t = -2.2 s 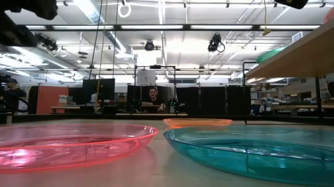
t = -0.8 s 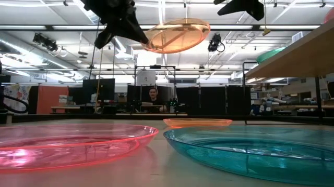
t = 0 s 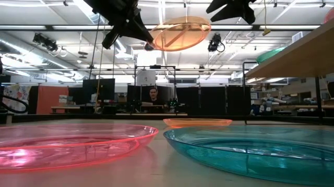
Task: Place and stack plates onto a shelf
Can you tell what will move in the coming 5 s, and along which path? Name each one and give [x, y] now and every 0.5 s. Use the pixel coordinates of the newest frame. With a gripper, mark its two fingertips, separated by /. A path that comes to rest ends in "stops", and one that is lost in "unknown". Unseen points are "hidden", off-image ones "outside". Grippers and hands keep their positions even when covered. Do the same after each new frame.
orange translucent plate: [179, 34] [180, 31] [180, 31] [180, 30] [180, 30] [209, 23] [262, 25] [282, 38] [285, 43] [284, 51] [283, 54]
robot's left gripper: [152, 40]/[152, 40] [153, 39]/[153, 39] [153, 40]/[153, 40] [152, 40]/[153, 40] [151, 42]/[155, 37] [151, 43]/[156, 35] stops
robot's right gripper: [208, 13]/[213, 21] [200, 27]/[204, 32] [202, 20]/[205, 24] [204, 24]/[204, 24] [203, 23]/[204, 23] [225, 20]/[226, 20] [276, 25]/[277, 25] [300, 35]/[300, 35] [306, 38]/[306, 38] [302, 38]/[304, 40] [301, 36]/[305, 42]

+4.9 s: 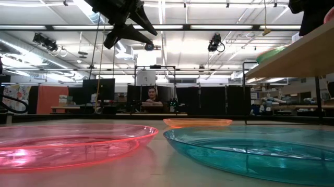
orange translucent plate: [198, 123] [198, 123] [198, 123] [198, 123] [198, 123] [198, 123] [198, 123] [198, 123] [198, 118] [200, 108] [202, 63]
robot's left gripper: [151, 42]/[156, 34] [151, 42]/[156, 35] [151, 71]/[157, 66] [150, 100]/[157, 97] [156, 110]/[164, 107] [158, 121]/[166, 118] [165, 124]/[173, 120] [168, 123]/[170, 122] [169, 123]/[169, 122] [173, 101]/[173, 101] [175, 64]/[175, 64]
robot's right gripper: [301, 36]/[305, 42] [299, 35]/[303, 41] [287, 27]/[292, 35] [287, 27]/[292, 35] [287, 27]/[291, 35] [287, 27]/[291, 35] [287, 27]/[291, 35] [287, 27]/[291, 35] [287, 27]/[292, 35] [287, 27]/[291, 35] [278, 23]/[283, 32]

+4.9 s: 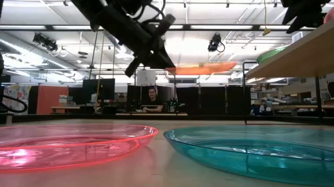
orange translucent plate: [201, 69] [205, 41] [204, 41] [204, 41] [205, 41] [205, 41] [205, 43] [205, 45] [209, 41] [246, 20] hidden
robot's left gripper: [175, 70]/[175, 70] [178, 49]/[178, 48] [178, 48]/[178, 48] [178, 48]/[178, 48] [178, 49]/[178, 48] [178, 49]/[178, 48] [176, 51]/[180, 45] stops
robot's right gripper: [283, 26]/[288, 34] [252, 14]/[256, 24] [237, 29]/[242, 37] [229, 32]/[234, 40] [232, 35]/[233, 37] [232, 36]/[232, 36] [232, 36]/[232, 36] [229, 43]/[229, 43] [231, 41]/[231, 41] [248, 13]/[248, 14] outside

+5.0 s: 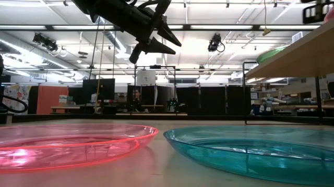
orange translucent plate: hidden hidden [333, 7] [333, 11] [332, 15] stops
robot's left gripper: [175, 52]/[181, 45] [175, 52]/[181, 45] [175, 52]/[181, 45] [175, 52]/[181, 45] [175, 52]/[180, 45] [172, 60]/[177, 53] [164, 51]/[167, 42] [100, 82]/[101, 75] [66, 90]/[69, 83] [45, 124]/[47, 121] [40, 134]/[42, 132]

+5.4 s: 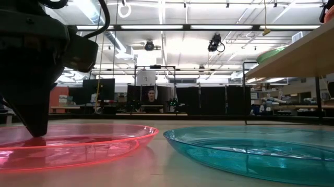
pink translucent plate: [63, 144] [54, 144] [62, 132] [113, 91] [163, 63] [177, 57] [178, 56] [178, 57] [178, 58] [178, 58] [191, 45]
robot's left gripper: [40, 137]/[41, 135] [40, 136]/[40, 136] [52, 119]/[52, 118] [103, 70]/[103, 70] [141, 60]/[141, 60] [154, 51]/[154, 51] [154, 50]/[154, 50] [154, 50]/[154, 50] [154, 50]/[154, 50] [153, 51]/[156, 49] [152, 52]/[158, 48]
robot's right gripper: outside outside outside outside outside/[224, 0] [201, 25]/[205, 28] [194, 48]/[200, 49] [194, 49]/[195, 49] [194, 49]/[194, 49] [194, 49]/[194, 49] [207, 37]/[207, 37]

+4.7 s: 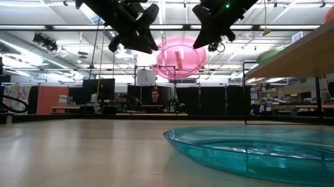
pink translucent plate: [178, 58] [205, 33] [240, 2] hidden hidden hidden hidden hidden [332, 14] stops
robot's left gripper: [152, 51]/[157, 48] [152, 52]/[158, 48] [152, 52]/[158, 48] [152, 52]/[158, 48] [152, 52]/[158, 48] [152, 52]/[158, 48] [152, 52]/[158, 48] [152, 52]/[158, 48] [159, 57]/[164, 51] [159, 77]/[166, 70] [166, 92]/[173, 81]
robot's right gripper: [196, 47]/[196, 47] [218, 29]/[218, 29] [258, 9]/[258, 9] outside outside outside outside outside outside stops

